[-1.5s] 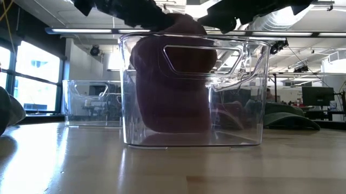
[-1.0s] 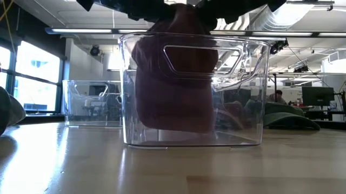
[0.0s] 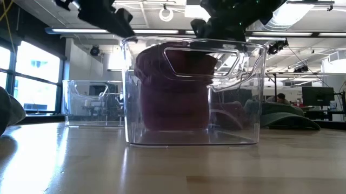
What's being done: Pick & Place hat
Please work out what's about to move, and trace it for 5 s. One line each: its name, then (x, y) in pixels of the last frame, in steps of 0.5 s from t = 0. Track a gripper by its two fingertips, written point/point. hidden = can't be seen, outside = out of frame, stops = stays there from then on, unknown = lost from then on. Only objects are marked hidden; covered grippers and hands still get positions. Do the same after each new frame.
dark green baseball cap: (5, 110) (5, 110) (5, 110) (5, 110) (5, 110) (5, 110) (12, 111) (14, 112) (14, 112) (14, 112) (38, 77)
robot's left gripper: (137, 39)/(127, 35) (119, 38)/(111, 34) outside outside outside outside outside outside outside outside outside
robot's right gripper: (186, 54)/(185, 53) (190, 27)/(190, 27) outside outside outside outside outside outside outside outside outside

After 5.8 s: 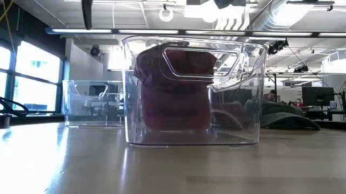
dark green baseball cap: (86, 8) (78, 7) (70, 6) (62, 4) (69, 2) (65, 8) (50, 46) (43, 100) (43, 100) (41, 99) (27, 93)

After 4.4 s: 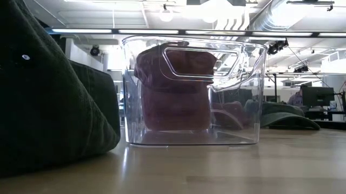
dark green baseball cap: (43, 100) (30, 94) (16, 89) (43, 97) (43, 97) (43, 101) (41, 103) (39, 104) (37, 105) (37, 104) (39, 101)
robot's right gripper: outside outside outside outside outside outside outside outside outside outside (4, 71)/(3, 69)

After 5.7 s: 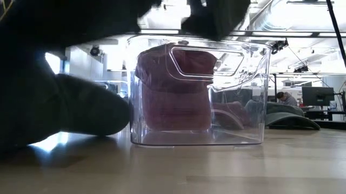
clear plastic bin: (198, 91) (209, 91) stops
dark green baseball cap: (44, 97) (49, 73) (8, 73) (43, 26) (99, 26) (117, 52) (111, 85) (116, 93) (123, 96) stops
clear plastic bin: (101, 103) hidden (101, 103) (101, 103) (101, 103) (101, 103) (101, 103) (104, 103) (115, 105) stops
robot's left gripper: outside outside outside outside outside (119, 28)/(119, 28) (118, 67)/(117, 67) (126, 76)/(125, 77) (133, 80)/(132, 80) (121, 63)/(119, 65) (100, 73)/(100, 75)
robot's right gripper: (0, 46)/(0, 44) outside outside outside outside (291, 1)/(231, 14) (296, 2)/(235, 15) (241, 50)/(211, 49) (224, 59)/(201, 58) (230, 59)/(206, 58) (265, 63)/(241, 57)

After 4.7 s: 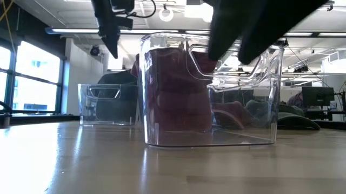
maroon baseball cap: (176, 88) (175, 88) (175, 88) (174, 89) (172, 89) (171, 89) (171, 89) (172, 90) (172, 91) (173, 93) (170, 94)
clear plastic bin: (209, 91) (209, 92) (208, 92) (194, 92) (170, 91) (160, 91) stops
dark green baseball cap: (123, 96) (125, 99) (127, 101) stops
maroon baseball cap: (225, 115) (225, 115) (225, 115) (225, 115) (225, 115) (225, 115) (225, 115) (223, 103) (219, 71) (215, 40) (175, 16)
robot's left gripper: (117, 58)/(117, 58) (105, 86)/(105, 87) (111, 79)/(111, 79) (113, 49)/(113, 48) (99, 30)/(98, 30) (94, 43)/(93, 43) (93, 46)/(92, 46) (93, 46)/(92, 45) (92, 46)/(92, 45) (91, 45)/(91, 45) outside
robot's right gripper: (243, 61)/(216, 58) (270, 57)/(245, 50) (248, 53)/(230, 45) outside/(275, 0) (268, 88)/(267, 88) (268, 72)/(268, 72) (234, 113)/(232, 101) (224, 113)/(225, 102) (234, 68)/(234, 67) (258, 16)/(259, 16) outside

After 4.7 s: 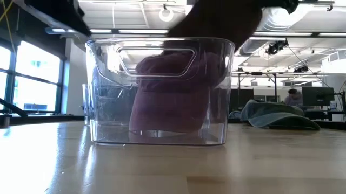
maroon baseball cap: (174, 93) (167, 95) stops
maroon baseball cap: (214, 27) (149, 8) (122, 2) (119, 2) (116, 3) (127, 7) (149, 13) (196, 15) hidden hidden (308, 102)
robot's left gripper: (90, 34)/(90, 33) outside outside outside outside outside (143, 4)/(143, 4) outside outside outside outside
robot's right gripper: (248, 4)/(248, 4) outside outside outside outside outside outside outside outside outside (328, 48)/(328, 49)

